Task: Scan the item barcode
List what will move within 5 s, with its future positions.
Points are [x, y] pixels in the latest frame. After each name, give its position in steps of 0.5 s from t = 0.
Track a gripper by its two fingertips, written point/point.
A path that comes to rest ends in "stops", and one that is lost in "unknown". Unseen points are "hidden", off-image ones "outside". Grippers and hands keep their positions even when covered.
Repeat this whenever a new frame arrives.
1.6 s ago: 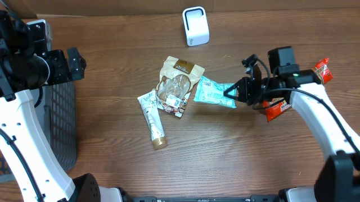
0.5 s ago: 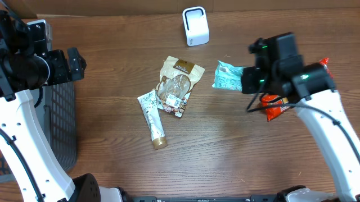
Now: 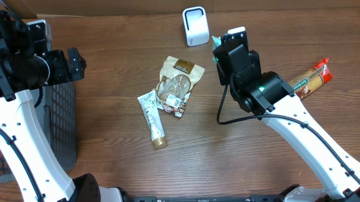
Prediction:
teal packet: [222, 48] [218, 34] [213, 19] [209, 4] [206, 8] [202, 11] [206, 12] [231, 18] [254, 27] [265, 47] [276, 67]
robot's right gripper: [237, 57]/[237, 57] [238, 51]/[238, 51] [230, 14]/[230, 14] [210, 5]/[210, 5] outside [207, 11]/[207, 11] [208, 10]/[208, 10] [221, 8]/[221, 8] [279, 48]/[279, 48] [296, 75]/[299, 77] [291, 80]/[299, 84]

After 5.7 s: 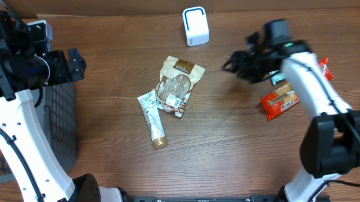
beige and brown snack pouch: [178, 86] [178, 86] [175, 85] [172, 83] [169, 82] [173, 83] [181, 74] [203, 60] [214, 46] [215, 25] [210, 10]
robot's right gripper: [221, 69]/[235, 75] [187, 94]/[200, 97] [180, 92]/[191, 97] [172, 86]/[181, 91] [172, 90]/[173, 90] [181, 90]/[181, 91] [187, 83]/[187, 83] [213, 70]/[213, 70] [217, 55]/[218, 55] [215, 43]/[215, 43] [214, 19]/[214, 19]

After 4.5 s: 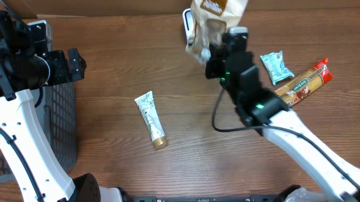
beige and brown snack pouch: [215, 25] [210, 10] hidden [182, 3] [183, 2] [186, 2] [188, 1] [203, 24] [232, 50] [264, 67] [283, 77]
robot's right gripper: [215, 43]/[215, 43] [214, 19]/[214, 19] outside [190, 4]/[191, 3] [190, 11]/[190, 11] [189, 11]/[189, 11] [194, 3]/[194, 3] [207, 21]/[207, 21] [272, 56]/[272, 56] [299, 76]/[307, 83] [308, 69]/[317, 79]

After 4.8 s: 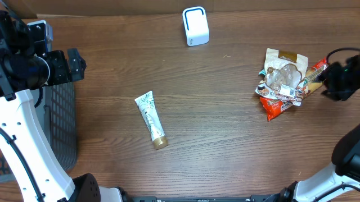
white tube with gold cap: [152, 120] [152, 120] [152, 120] [151, 121] [157, 123] [197, 91] [209, 92] [202, 100] stops
robot's right gripper: [313, 81]/[322, 91] [243, 69]/[257, 74] [157, 116]/[171, 107] [148, 134]/[157, 127] [159, 128]/[159, 128] [204, 95]/[204, 95] [213, 100]/[213, 100] [193, 118]/[202, 112] [178, 120]/[189, 112] [210, 89]/[228, 81] [208, 88]/[223, 83]

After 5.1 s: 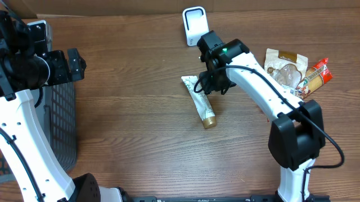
white tube with gold cap: [200, 102] [202, 101] [204, 100] [202, 95] [199, 96] [197, 98] [192, 99] [188, 103] [196, 102] [200, 99] [202, 98]
robot's right gripper: [207, 90]/[222, 85] [198, 102]/[212, 97] [204, 109]/[207, 108] [215, 96]/[216, 95] [196, 109]/[206, 102] [194, 108]/[206, 100] [192, 106]/[201, 100] [189, 114]/[193, 111] [206, 104]/[208, 103] [202, 116]/[212, 101] [178, 113]/[194, 101]

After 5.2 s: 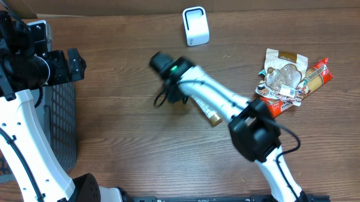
white tube with gold cap: [202, 98] [202, 98] [202, 100] [203, 100] [202, 101] [199, 106] [198, 117] [198, 119] [198, 119] [194, 115] [195, 114]
robot's right gripper: [178, 92]/[186, 89] [191, 69]/[191, 69] [184, 88]/[184, 88] [183, 84]/[184, 84] [207, 67]/[207, 67] [188, 89]/[188, 89] [164, 126]/[165, 126] [191, 101]/[191, 101] [227, 119]/[227, 119] [216, 113]/[216, 113] [203, 91]/[204, 91]

